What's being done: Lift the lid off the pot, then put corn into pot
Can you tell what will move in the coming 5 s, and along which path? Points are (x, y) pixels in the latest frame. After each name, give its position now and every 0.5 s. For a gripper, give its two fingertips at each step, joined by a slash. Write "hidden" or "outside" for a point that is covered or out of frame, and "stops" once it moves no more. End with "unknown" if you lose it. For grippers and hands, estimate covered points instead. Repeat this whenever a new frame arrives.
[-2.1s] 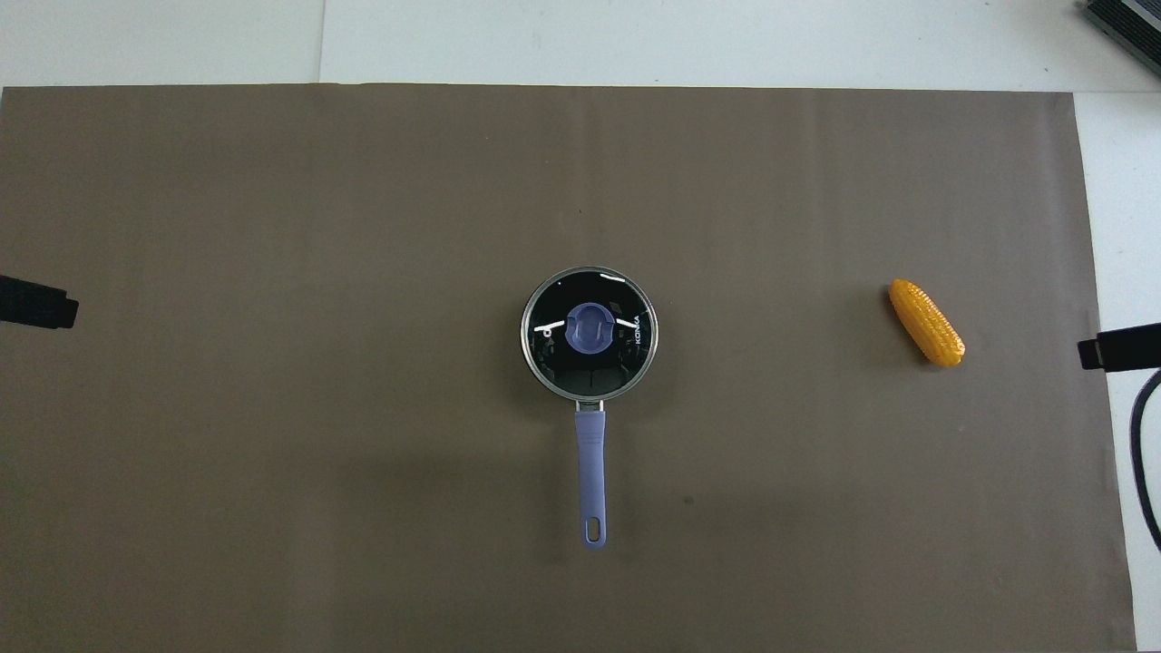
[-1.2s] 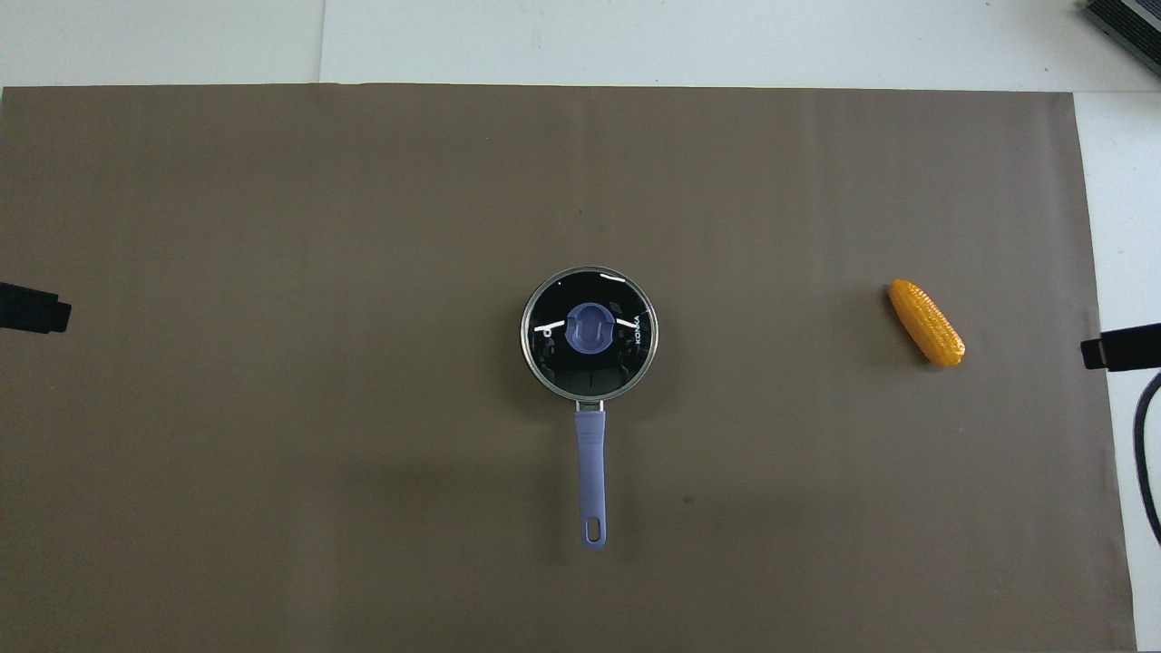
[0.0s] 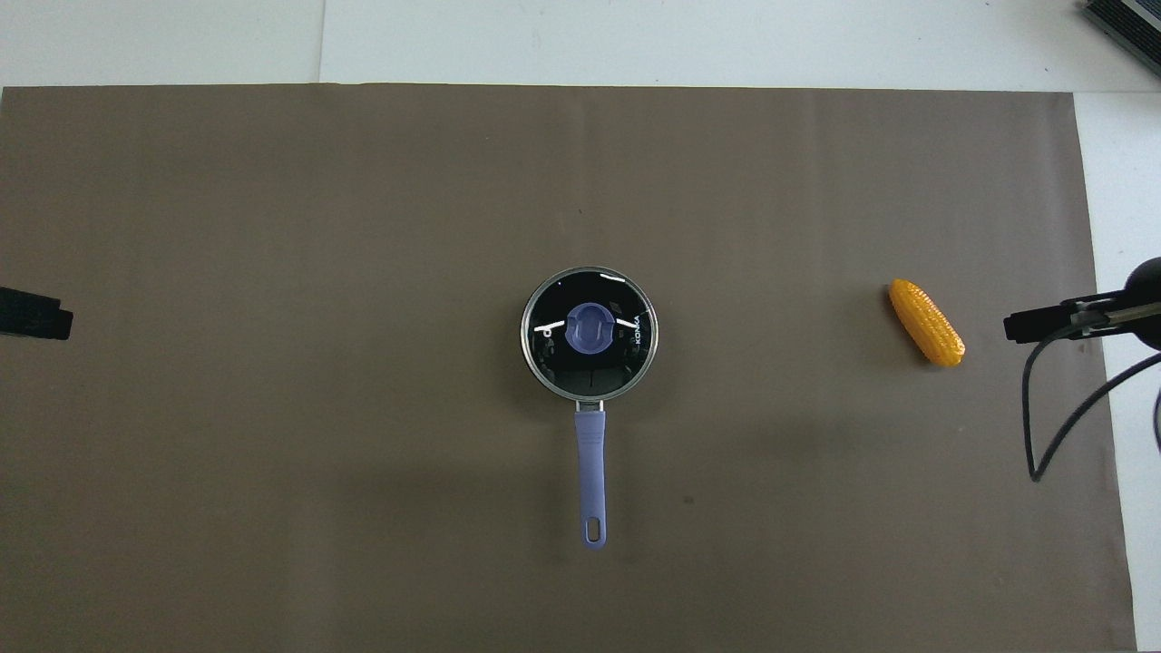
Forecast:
glass lid with blue knob: (588, 334) (588, 334) (588, 334) (588, 334) (588, 334) (588, 334) (588, 334) (588, 334) (575, 327) (529, 324) (442, 321)
yellow corn cob: (927, 323) (927, 323) (927, 323) (927, 323) (927, 323) (925, 322) (949, 297) (987, 261) (1021, 254) (1021, 282) (967, 306)
robot's left gripper: (55, 324)/outside (100, 324)/outside (342, 321)/(239, 311) (514, 324)/(425, 323) (605, 341)/(528, 342) (616, 329)/(544, 330) (618, 321)/(554, 322) (610, 321)/(564, 321) (604, 306)/(556, 307) (530, 303)/(479, 304) (415, 290)/(367, 289)
robot's right gripper: (1105, 314)/(1016, 328) (1028, 279)/(962, 310) (977, 298)/(932, 342) (967, 321)/(923, 362) (955, 322)/(921, 351) (938, 325)/(918, 342) (964, 275)/(940, 292) (1001, 271)/(972, 284) (1040, 265)/(1006, 274) (1039, 310)/(1003, 314) (953, 319)/(916, 321)

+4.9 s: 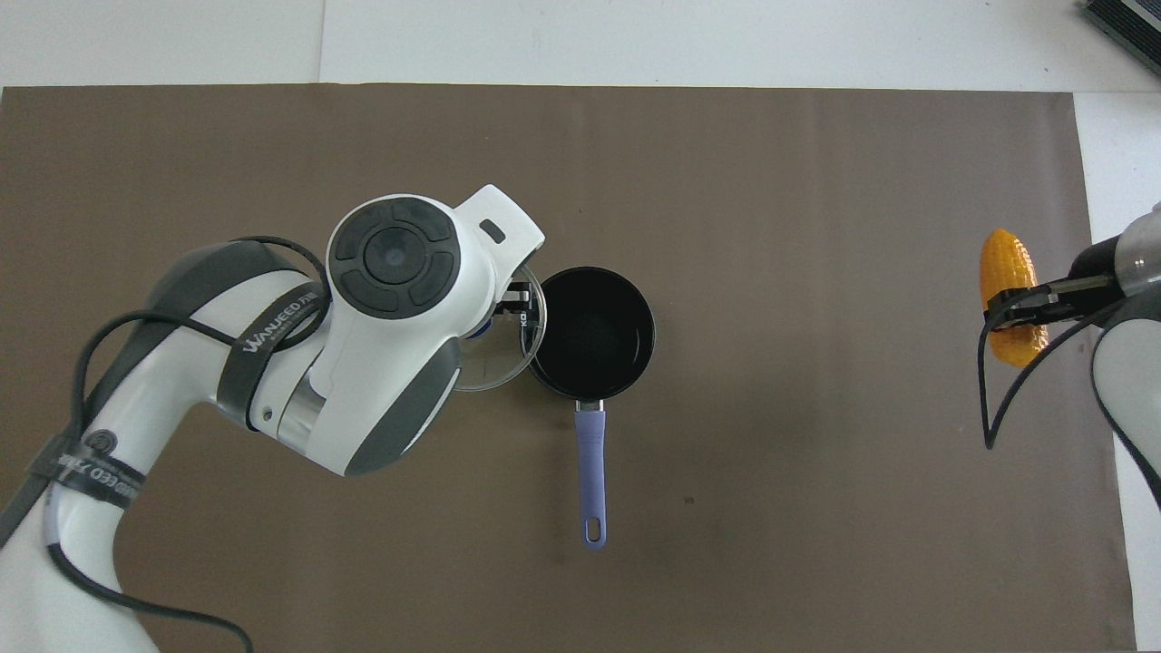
glass lid with blue knob: (477, 323) (348, 316) (264, 314) (247, 316) (236, 321) stops
yellow corn cob: (1012, 299) (843, 323) (686, 347) (637, 345) (593, 348) (588, 348) (584, 328) (580, 331) (578, 342) stops
robot's left gripper: (442, 295)/(392, 294) (353, 302)/(306, 298) (273, 304)/(228, 299) (236, 308)/(194, 303) (241, 313)/(200, 304) (247, 308)/(192, 296) (201, 290)/(123, 275) (112, 280)/(7, 257) (69, 322)/outside (50, 344)/outside (59, 350)/outside
robot's right gripper: (990, 317)/(952, 319) (857, 341)/(818, 342) (707, 376)/(671, 372) (617, 356)/(585, 351) (605, 372)/(575, 369) (610, 368)/(581, 365) (598, 345)/(569, 341) (595, 343)/(567, 341) (628, 329)/(567, 321) (780, 330)/(707, 324) (997, 334)/(916, 339)

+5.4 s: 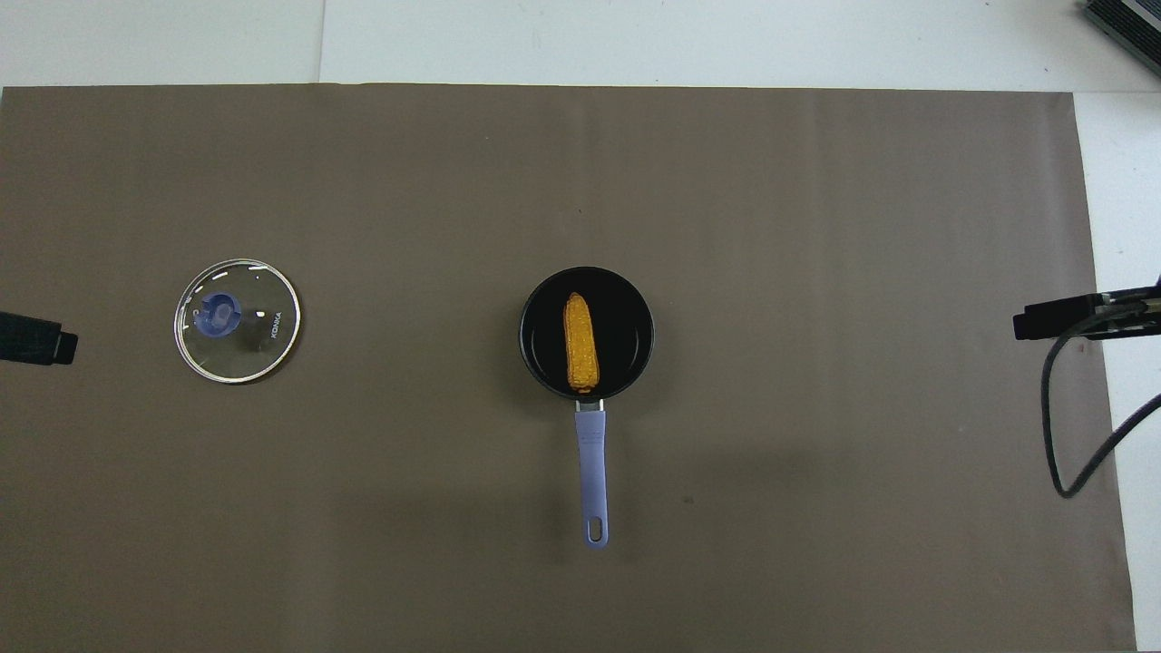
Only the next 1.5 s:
robot's right gripper: (1117, 322)/(1023, 327) (1122, 322)/(1024, 329) outside/(1084, 343) outside/(1082, 351)

